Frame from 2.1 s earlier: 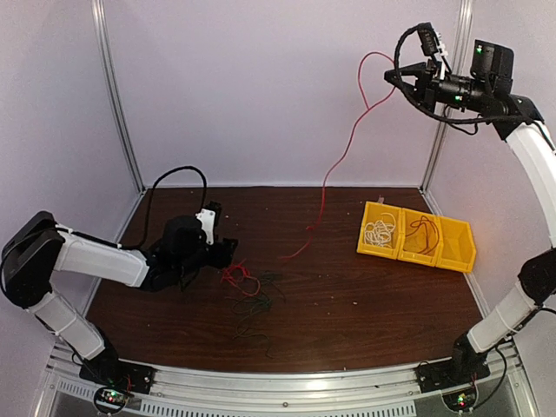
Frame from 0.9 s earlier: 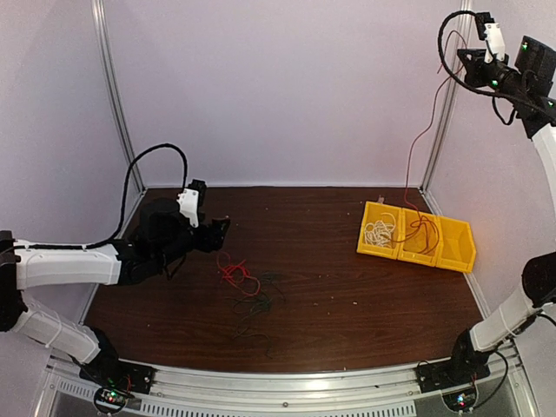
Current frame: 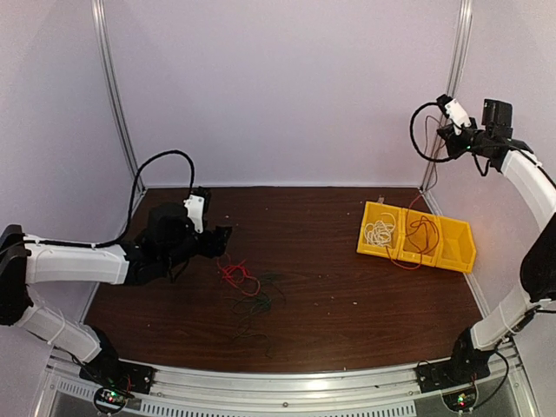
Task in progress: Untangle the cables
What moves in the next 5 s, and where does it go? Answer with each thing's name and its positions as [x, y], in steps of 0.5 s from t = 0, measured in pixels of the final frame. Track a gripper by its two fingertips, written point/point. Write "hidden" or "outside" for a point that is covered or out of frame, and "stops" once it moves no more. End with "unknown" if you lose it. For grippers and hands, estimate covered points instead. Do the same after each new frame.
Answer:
long red cable: [420, 202] [418, 230] [417, 239] stops
robot's left gripper: [207, 223]/[230, 229] [208, 233]/[231, 239] [208, 238]/[231, 244] [211, 241]/[234, 248] [211, 241]/[233, 247] [211, 241]/[233, 247] [210, 243]/[232, 249] [211, 243]/[233, 249] [212, 244]/[234, 250] [218, 246]/[239, 251] [218, 245]/[239, 250]
robot's right gripper: [439, 132]/[439, 132] [421, 192]/[421, 192] [414, 227]/[414, 227] [414, 237]/[415, 237] [423, 190]/[433, 184] [421, 220]/[434, 209] [431, 229]/[442, 217] [431, 233]/[431, 233] [421, 235]/[426, 231] [404, 256]/[410, 245] [400, 263]/[404, 253]

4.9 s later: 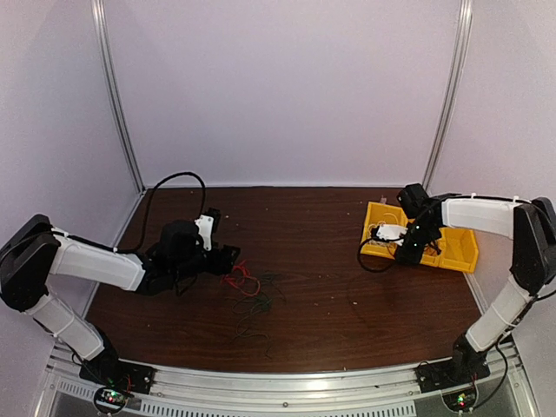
tangled red cable: [238, 275] [238, 275] [238, 275] [238, 275] [238, 275] [238, 275] [237, 275] [240, 275] [240, 249] [205, 92] [201, 137]
dark green cable: [262, 295] [262, 295] [262, 295] [262, 295] [262, 295] [262, 295] [262, 295] [262, 295] [264, 295] [270, 286] [273, 286]
dark green cable: [252, 316] [252, 316] [252, 316] [252, 316] [252, 316] [252, 316] [252, 316] [252, 316] [252, 315] [250, 298] [250, 297]
robot's left gripper: [218, 245]/[239, 250] [218, 244]/[239, 249] [219, 244]/[239, 249] [216, 243]/[238, 249] [207, 261]/[227, 263] [216, 261]/[226, 260] [227, 211]/[233, 210] [216, 271]/[231, 270] [230, 234]/[230, 234] [171, 61]/[171, 61] [191, 112]/[191, 112]
robot's right gripper: [400, 263]/[404, 251] [410, 231]/[410, 231] [424, 227]/[424, 227] [417, 232]/[423, 227] [370, 219]/[379, 206] [280, 254]/[284, 240] [270, 291]/[272, 281] [273, 290]/[273, 290] [277, 291]/[277, 291] [285, 290]/[285, 290] [295, 273]/[296, 258]

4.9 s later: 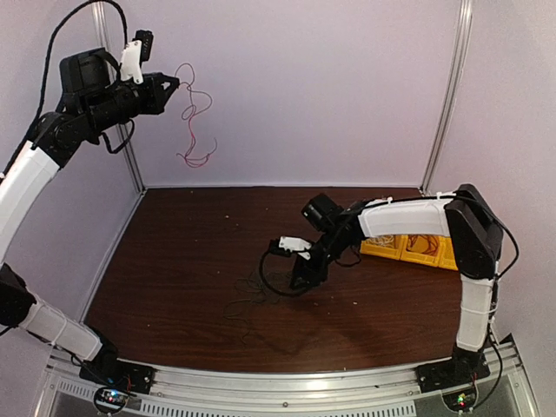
tangled red cable: [195, 122] [222, 183] [238, 201] [248, 203] [298, 202] [383, 195] [423, 212] [422, 236] [424, 238] [426, 240] [427, 242]
robot's left gripper: [179, 83]/[179, 83] [211, 156]/[211, 156] [221, 161]/[221, 161] [231, 164]/[231, 164] [223, 182]/[236, 184] [224, 200]/[238, 202] [226, 204]/[239, 206] [224, 207]/[238, 209] [225, 208]/[239, 210] [225, 209]/[239, 212] [224, 216]/[238, 218]
robot's right gripper: [292, 287]/[295, 275] [288, 238]/[292, 217] [251, 176]/[262, 159] [244, 182]/[246, 179] [291, 177]/[291, 177] [388, 165]/[388, 165] [429, 183]/[429, 183] [420, 228]/[420, 228] [426, 230]/[426, 230] [422, 233]/[430, 231] [439, 216]/[450, 213]

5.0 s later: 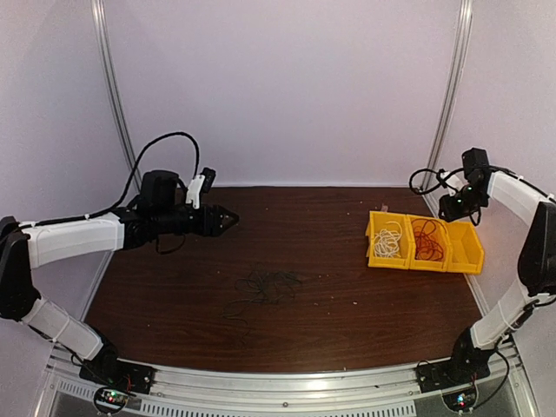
long red cable: [427, 242] [427, 242] [397, 240] [388, 240] stops
tangled red cable: [427, 242] [427, 242] [397, 239] [388, 239] stops
dark green cable: [274, 285] [274, 285] [274, 285] [274, 285] [274, 285] [274, 285] [275, 232] [278, 167] [358, 123] [419, 138] [438, 160]
yellow three-compartment bin: [424, 243] [424, 243] [394, 241] [386, 241] stops
robot's left gripper: [224, 217]/[238, 219] [221, 219]/[235, 222] [223, 222]/[237, 224] [221, 260]/[234, 263] [228, 288]/[241, 292] [223, 297]/[236, 300] [228, 298]/[238, 301] [242, 292]/[247, 294] stops
robot's right gripper: [441, 216]/[451, 213] [454, 244]/[458, 242] [421, 246]/[424, 245] [365, 227]/[373, 216] [289, 271]/[293, 258] [286, 276]/[288, 269] [276, 244]/[276, 244] [288, 129]/[288, 129] [380, 71]/[380, 71] [449, 85]/[449, 85] [463, 112]/[463, 112]

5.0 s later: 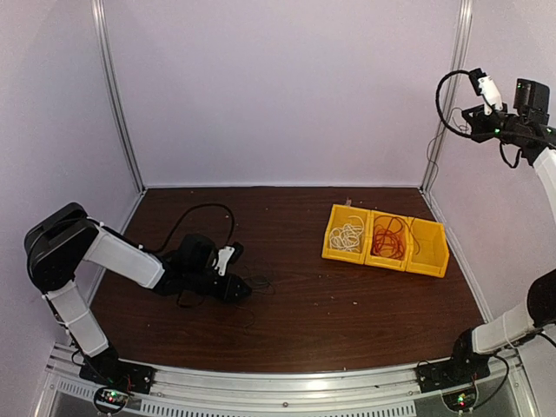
dark green cable: [439, 162] [437, 191] [428, 225] [423, 240] [422, 241] [422, 241] [422, 241] [428, 218] [435, 216] [444, 217] [462, 219]
robot's right gripper: [463, 114]/[463, 114] [458, 150]/[458, 150] [438, 213]/[438, 213] [422, 245]/[424, 245] [426, 225]/[435, 221] [415, 230]/[423, 226] [417, 232]/[417, 232] [436, 187]/[436, 187] [453, 184]/[453, 184] [469, 197]/[469, 197] [491, 180]/[491, 180]

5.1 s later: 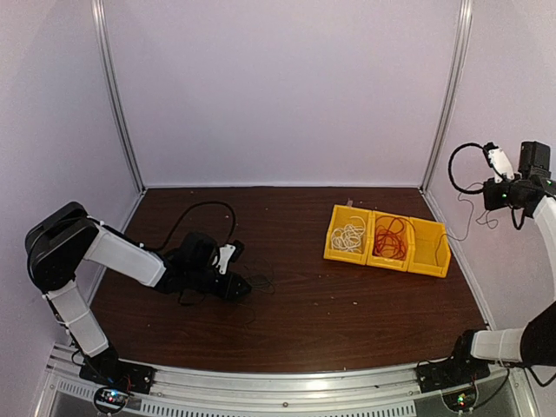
dark green cable: [467, 219] [452, 219] [436, 237] [426, 242] [421, 242] [423, 244] [425, 248] stops
robot's left gripper: [242, 286]/[250, 290] [241, 287]/[249, 290] [241, 287]/[250, 290] [242, 286]/[251, 290] [244, 285]/[252, 288] [244, 285]/[252, 288] [244, 285]/[252, 288] [244, 285]/[252, 288] [244, 285]/[252, 288] [241, 285]/[250, 288] [231, 279]/[241, 283]
robot's right gripper: [484, 190]/[484, 190] [467, 195]/[467, 195] [450, 221]/[450, 221] [435, 225]/[435, 225] [430, 227]/[430, 227] [435, 231]/[442, 230] [416, 232]/[423, 226] [421, 249]/[427, 242] [423, 249]/[424, 248] [423, 247]/[425, 245] [367, 238]/[373, 228]

